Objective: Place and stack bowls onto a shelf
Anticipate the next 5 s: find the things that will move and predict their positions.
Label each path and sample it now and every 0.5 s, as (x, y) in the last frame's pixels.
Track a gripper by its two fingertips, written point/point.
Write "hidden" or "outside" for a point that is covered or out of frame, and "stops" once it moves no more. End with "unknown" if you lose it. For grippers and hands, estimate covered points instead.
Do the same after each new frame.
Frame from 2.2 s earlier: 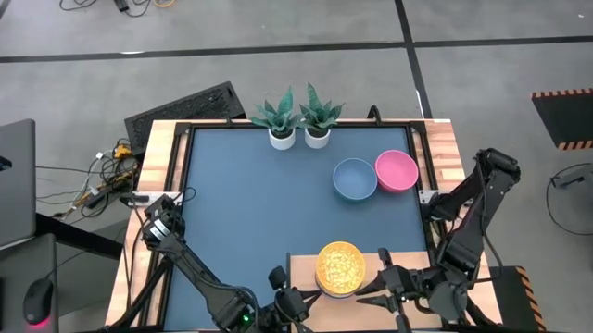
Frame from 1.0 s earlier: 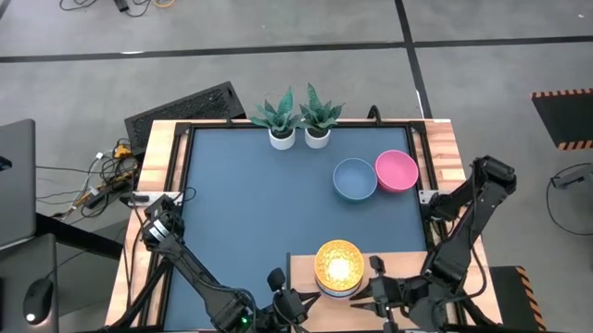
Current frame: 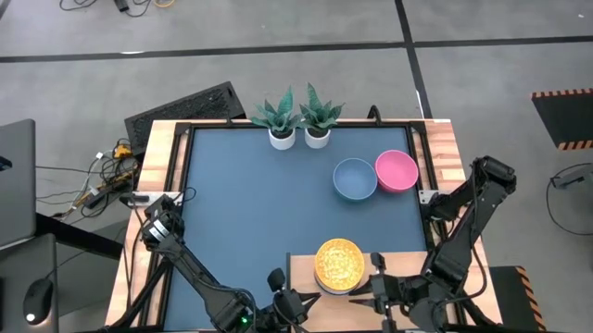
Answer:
stack of patterned bowls with yellow top: (339, 266) (339, 265) (339, 265) (339, 265) (339, 265) (338, 263) (337, 261) (330, 263) (326, 265) stops
robot's left gripper: (322, 294)/(322, 294) (322, 294)/(322, 294) (321, 298)/(321, 298) (302, 275)/(302, 275) (264, 201)/(264, 201) (235, 169)/(238, 173) (257, 189)/(258, 189) (261, 208)/(261, 208) (258, 212)/(258, 212) stops
robot's right gripper: (349, 300)/(349, 294) (349, 296)/(349, 290) (368, 300)/(368, 294) (389, 243)/(390, 237) (393, 176)/(400, 170) (357, 200)/(364, 191) (371, 220)/(372, 220) (360, 240)/(360, 240) (352, 258)/(352, 257) (379, 218)/(380, 217) (370, 197)/(374, 184)

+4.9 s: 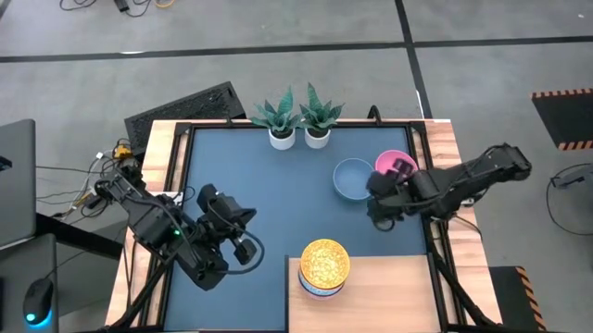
blue bowl: (355, 179) (355, 179) (355, 179) (355, 179) (356, 179) (355, 175) (361, 167) (380, 220) (397, 265) (401, 283) (397, 288)
robot's right gripper: (374, 193)/(380, 182) (362, 200)/(363, 190) (356, 202)/(356, 192) (357, 201)/(356, 195) (357, 202)/(357, 200) (355, 198)/(355, 197) (357, 183)/(357, 183) (384, 243)/(384, 242) (417, 299)/(417, 298) (415, 313)/(415, 312) (412, 321)/(410, 316)

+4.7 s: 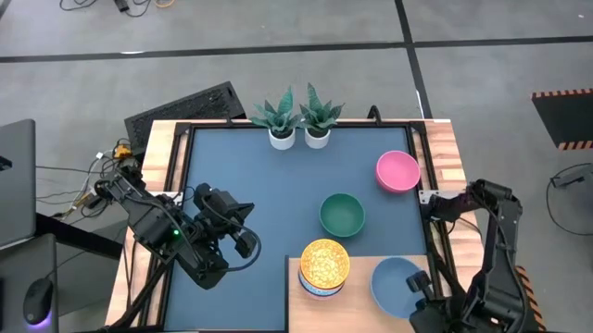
pink bowl: (397, 171) (397, 171) (397, 171) (397, 171) (397, 171) (397, 171) (397, 170) (394, 164) (394, 157) (392, 153) (398, 197)
robot's left gripper: (255, 206)/(255, 206) (255, 207)/(255, 207) (253, 205)/(257, 210) (252, 206)/(257, 211) (252, 205)/(257, 210) (252, 210)/(256, 216) (251, 213)/(255, 219) (250, 212)/(254, 218) (250, 211)/(254, 216) (251, 206)/(255, 211) (251, 204)/(256, 210)
robot's right gripper: (414, 317)/(413, 316) (412, 324)/(409, 317) (407, 287)/(404, 272) (394, 180)/(398, 171) (396, 186)/(402, 178) (382, 188)/(387, 181) (380, 184)/(384, 177) (384, 180)/(384, 180) (384, 170)/(385, 170) (386, 171)/(386, 170) (402, 225)/(401, 224)

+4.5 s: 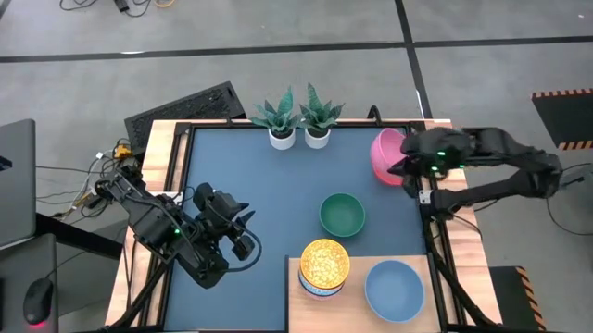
pink bowl: (392, 153) (398, 197) (404, 241) (409, 278) (404, 288) (401, 289) stops
robot's right gripper: (386, 171)/(386, 170) (402, 225)/(401, 224) (426, 290)/(426, 289) (423, 310)/(423, 309) (418, 316)/(417, 315) (420, 318)/(419, 315) (416, 318)/(412, 308) (421, 326)/(414, 312) (415, 315)/(415, 313) (409, 307)/(409, 305) (407, 307)/(407, 305)

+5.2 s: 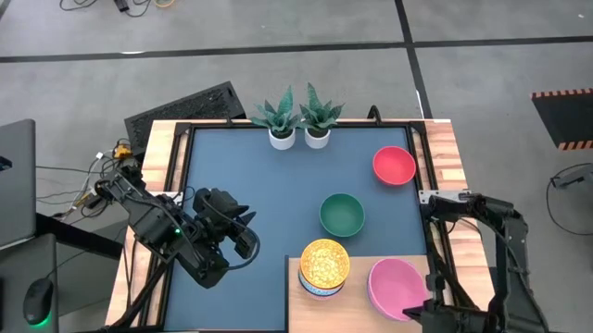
robot's left gripper: (251, 208)/(256, 213) (251, 208)/(256, 213) (252, 205)/(256, 211) (255, 208)/(259, 214) (254, 214)/(258, 220) (254, 212)/(258, 218) (255, 207)/(259, 214) (251, 208)/(256, 219) (240, 193)/(245, 206) (246, 180)/(252, 192) (248, 174)/(254, 186)
robot's right gripper: (403, 309)/(403, 309) (401, 305)/(401, 305) (381, 304)/(381, 303) (356, 287)/(356, 286) (360, 274)/(360, 273) (366, 273)/(367, 272) (360, 267)/(361, 266) (362, 196)/(366, 189) (388, 168)/(395, 164) (390, 173)/(399, 168) (379, 176)/(389, 169)

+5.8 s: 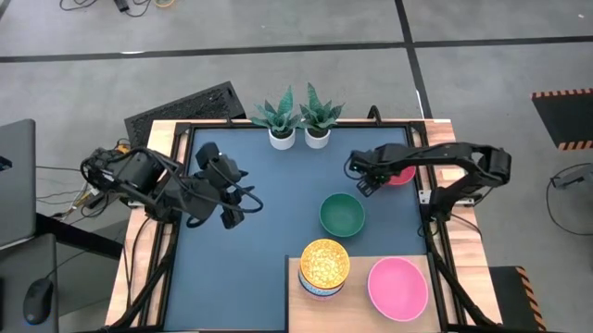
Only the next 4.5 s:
red bowl: (394, 166) (393, 168) (385, 171) (377, 174) (388, 211) (409, 250) (409, 263) (405, 265) (411, 271) (408, 274)
robot's left gripper: (248, 174)/(253, 186) (248, 174)/(254, 186) (251, 182)/(256, 194) (254, 190)/(258, 203) (250, 189)/(254, 202) (244, 185)/(248, 198) (243, 183)/(247, 196) stops
robot's right gripper: (376, 181)/(385, 174) (380, 178)/(380, 178) (374, 157)/(374, 157) (374, 173)/(374, 172) (392, 231)/(392, 231) (416, 270)/(415, 269) (409, 282)/(409, 281) (403, 296)/(403, 295) (410, 302)/(410, 302) (406, 309)/(406, 308)

